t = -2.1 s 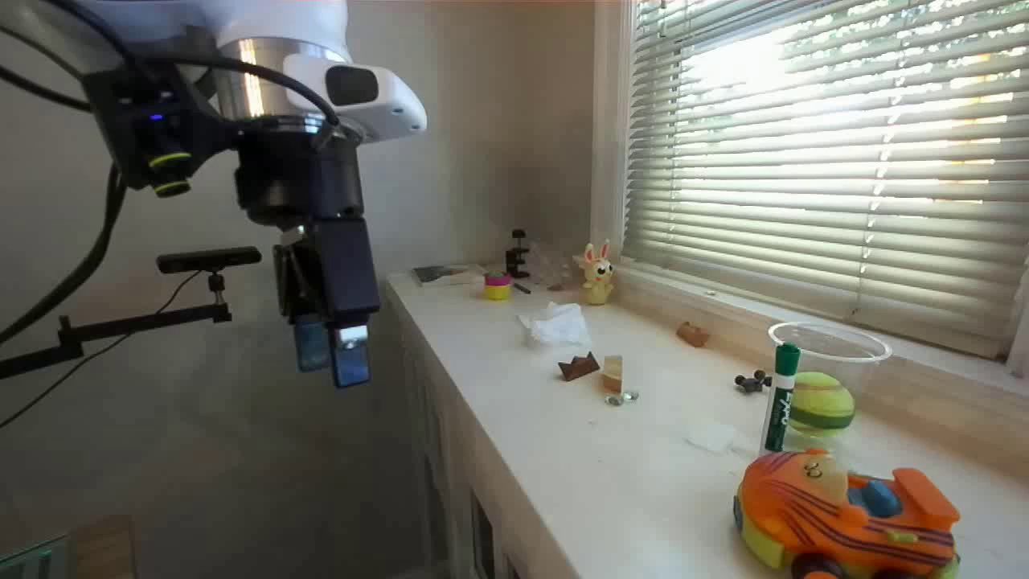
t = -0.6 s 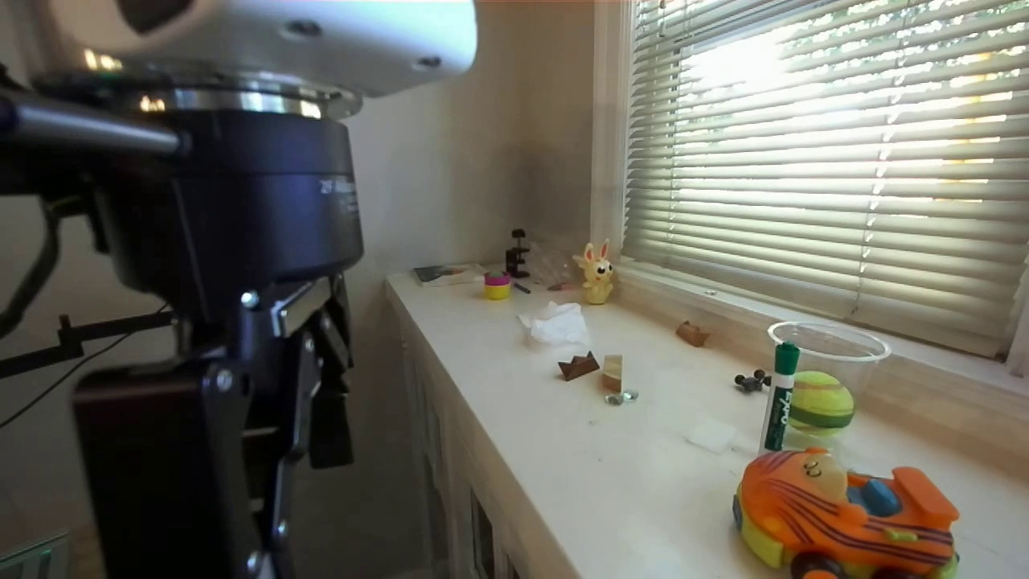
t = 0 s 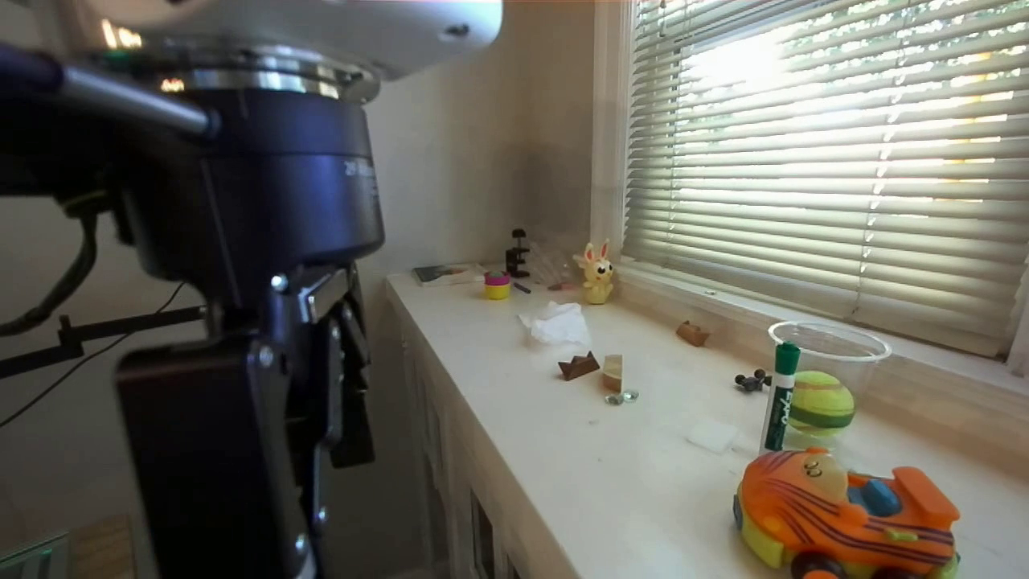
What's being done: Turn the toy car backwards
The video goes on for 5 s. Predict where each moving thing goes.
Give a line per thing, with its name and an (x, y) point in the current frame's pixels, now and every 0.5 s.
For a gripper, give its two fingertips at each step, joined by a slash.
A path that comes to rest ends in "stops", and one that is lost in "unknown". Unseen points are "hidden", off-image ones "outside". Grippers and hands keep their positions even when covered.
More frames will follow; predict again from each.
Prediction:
gripper: outside/(354, 471) outside/(459, 481) outside/(563, 503) outside/(595, 454) outside/(616, 444) outside/(655, 449) outside/(669, 438) (922, 530)/(757, 382) (946, 526)/(790, 390) (1010, 517)/(835, 391) (1003, 567)/(843, 423)

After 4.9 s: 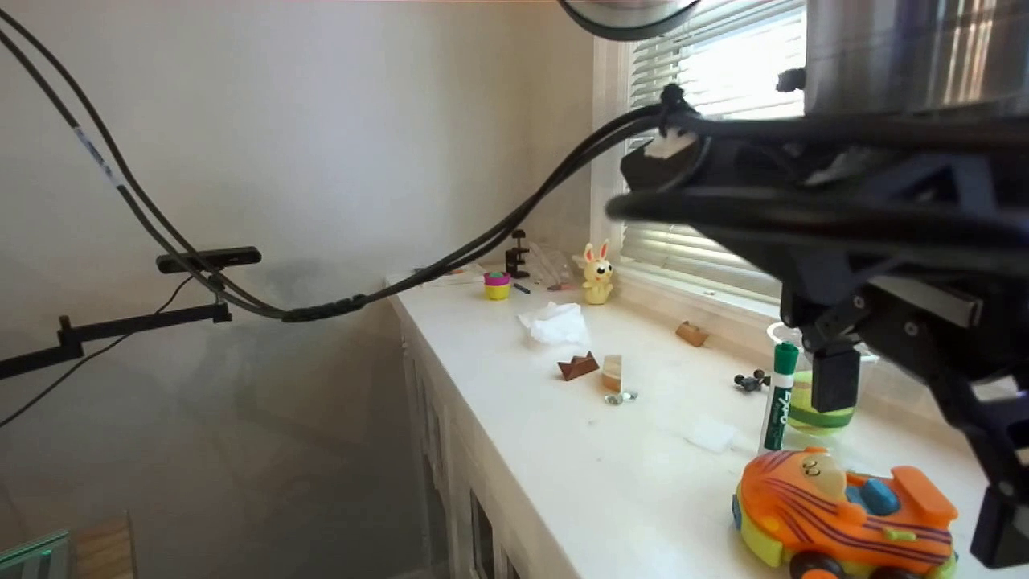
orange toy car: (846, 518) (846, 518) (846, 518) (846, 518) (846, 518) (846, 518) (846, 518) (855, 525) (864, 532) stops
gripper: (1005, 559)/(840, 418) (999, 549)/(865, 421) (967, 501)/(857, 401) (917, 513)/(827, 420) (895, 528)/(811, 434) (883, 539)/(804, 445) (882, 541)/(804, 446) (924, 569)/(834, 461) outside/(840, 468) (954, 556)/(858, 449) outside/(871, 467)

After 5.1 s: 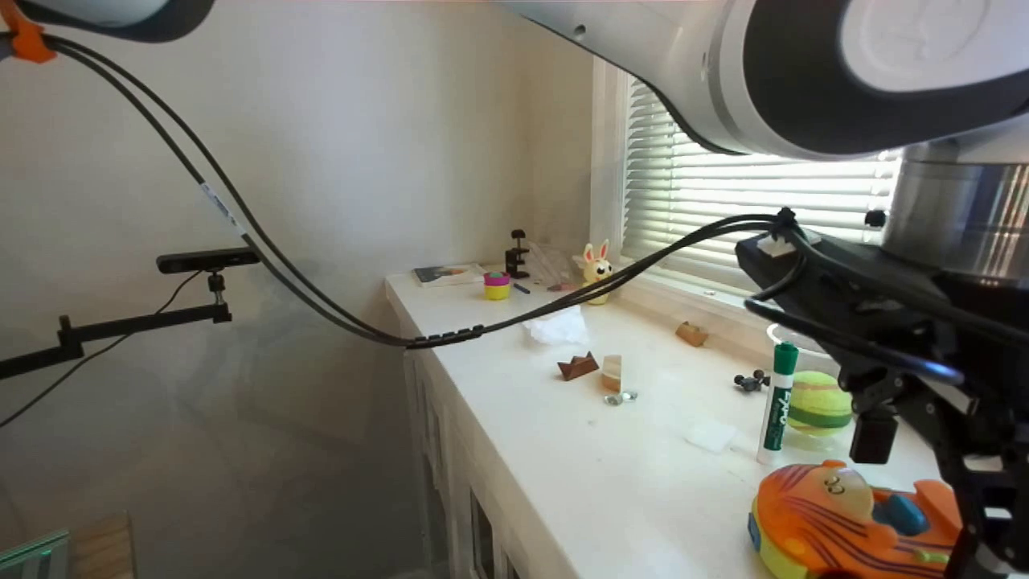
orange toy car: (867, 534) (867, 534) (858, 527) (797, 478) (735, 429) (695, 399) (655, 368) (631, 346) (630, 343) (630, 337) (625, 322)
gripper: outside/(872, 471) outside/(868, 475) outside/(862, 492) (909, 572)/(852, 493) (787, 456)/(745, 407) (728, 376)/(683, 346) (697, 358)/(637, 334) (680, 341)/(609, 323) (683, 336)/(610, 318) (680, 342)/(608, 324) (670, 328)/(598, 314)

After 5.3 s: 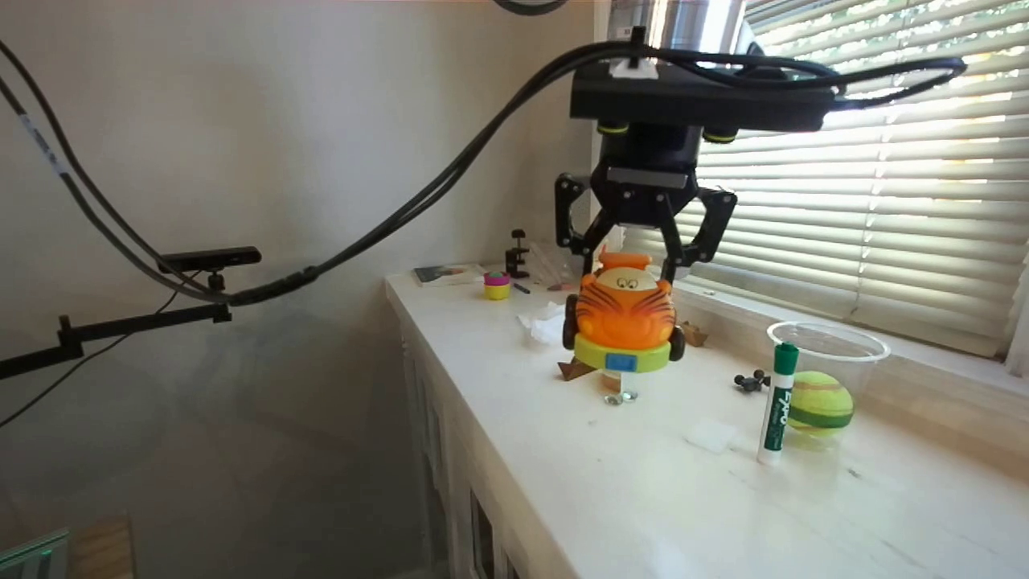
orange toy car: (622, 314) (603, 299) (627, 325) (664, 339) (645, 361) (631, 367) (610, 365) (589, 364) (593, 366) (610, 369) (626, 373)
gripper: (660, 305)/(590, 296) (626, 287)/(563, 282) (645, 314)/(584, 311) (679, 326)/(624, 334) (658, 340)/(607, 349) (645, 346)/(595, 354) (642, 347)/(592, 356) (602, 340)/(566, 354) (557, 353)/(535, 364) (569, 369)/(570, 374) (602, 357)/(615, 365)

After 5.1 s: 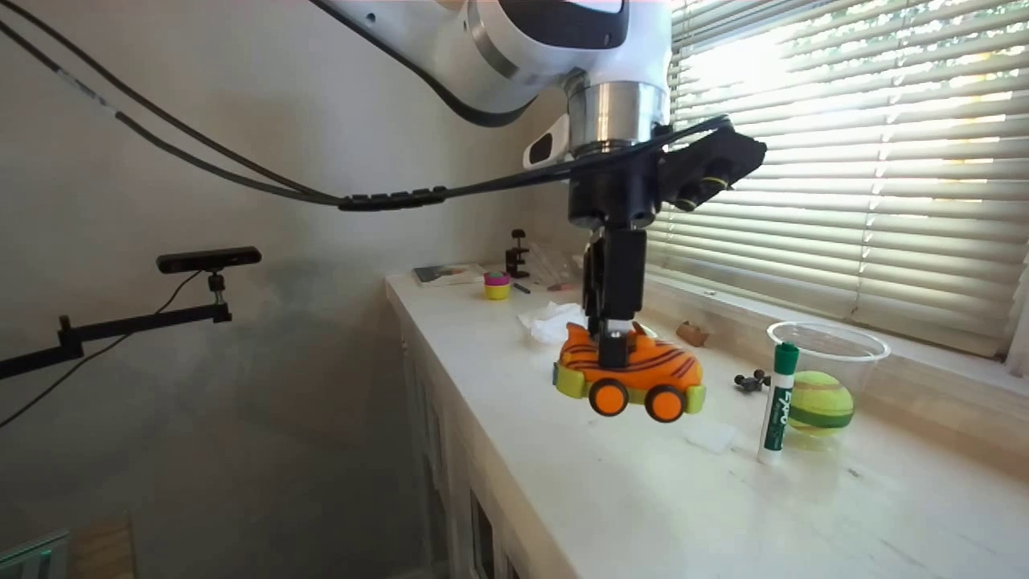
orange toy car: (629, 373) (646, 377) (644, 381) (615, 383) (596, 387) (587, 392) (587, 411) (606, 427) (608, 438) (609, 446) (611, 454)
gripper: (602, 359)/(615, 367) (609, 368)/(627, 376) (629, 368)/(652, 380) (593, 369)/(614, 383) (570, 373)/(590, 388) (565, 377)/(585, 393) (560, 390)/(574, 411) (584, 401)/(591, 428) (586, 410)/(590, 437) (587, 420)/(590, 449) (589, 414)/(590, 446)

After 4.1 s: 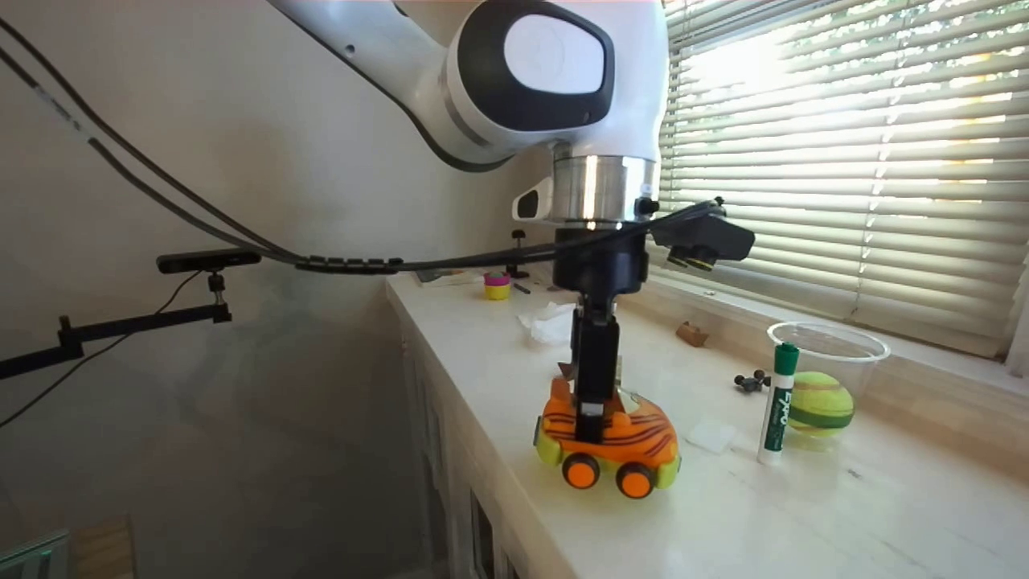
orange toy car: (608, 439) (610, 447) (612, 456) stops
gripper: (586, 412)/(589, 440) (587, 421)/(589, 449) (588, 410)/(590, 443) (586, 399)/(587, 433) (586, 399)/(587, 433) (574, 354)/(568, 376) (564, 339)/(548, 353) (578, 322)/(542, 333) (597, 290)/(543, 293) (599, 294)/(538, 291) (611, 292)/(544, 286)

